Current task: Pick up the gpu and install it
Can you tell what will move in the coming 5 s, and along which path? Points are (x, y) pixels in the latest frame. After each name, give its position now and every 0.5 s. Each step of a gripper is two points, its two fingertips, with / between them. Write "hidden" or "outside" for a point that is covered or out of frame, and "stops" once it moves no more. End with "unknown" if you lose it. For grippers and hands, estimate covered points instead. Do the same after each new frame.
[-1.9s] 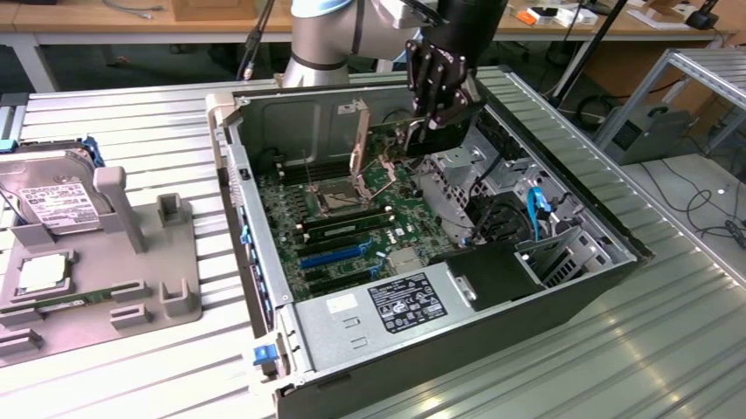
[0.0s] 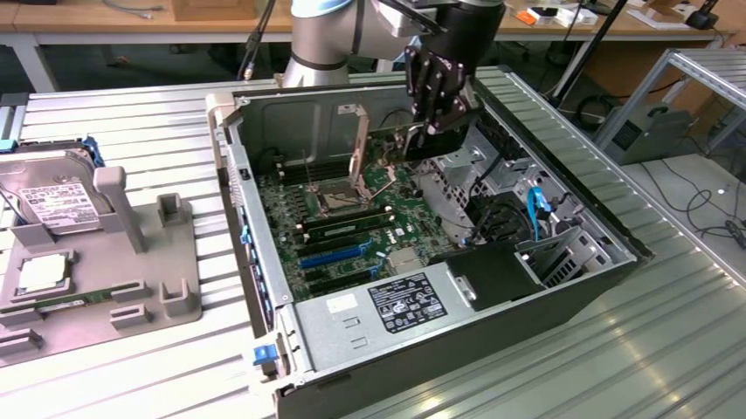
graphics card: (409, 143) (409, 145) (409, 146) (409, 148) (409, 148) (408, 150) (408, 151) (407, 153) stops

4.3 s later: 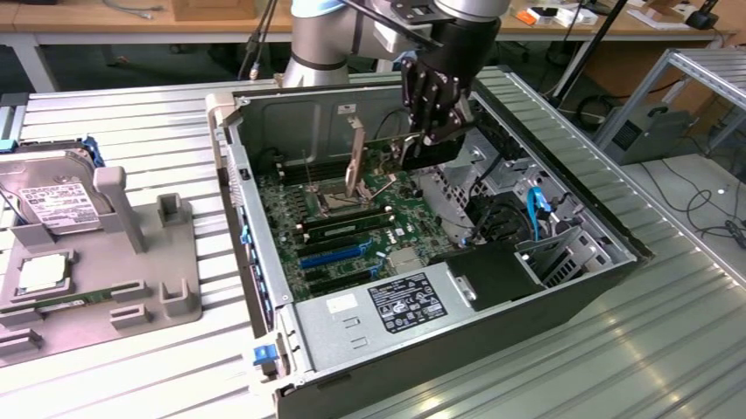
graphics card: (406, 156) (406, 158) (405, 159) (404, 161) (404, 161) (404, 163) (404, 165) (404, 166) stops

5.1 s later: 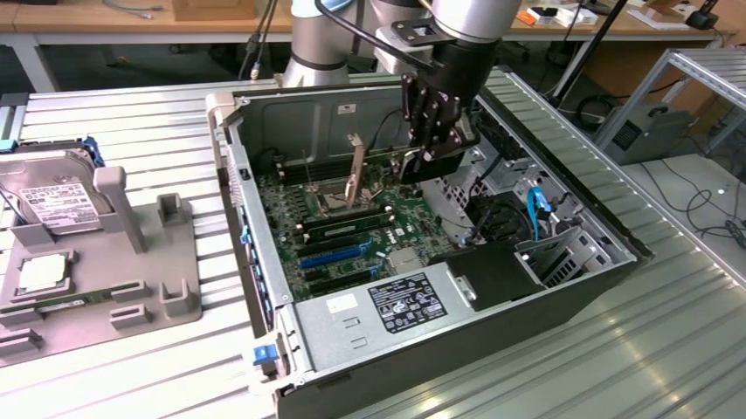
graphics card: (406, 171) (406, 173) (404, 174) (402, 176) (400, 177) (398, 179) (396, 180) (395, 181) stops
gripper: (414, 157)/(421, 167) (414, 159)/(421, 168) (414, 160)/(420, 170) (411, 162)/(418, 171) (408, 164)/(414, 174) (405, 166)/(411, 176) (404, 168)/(411, 177) stops

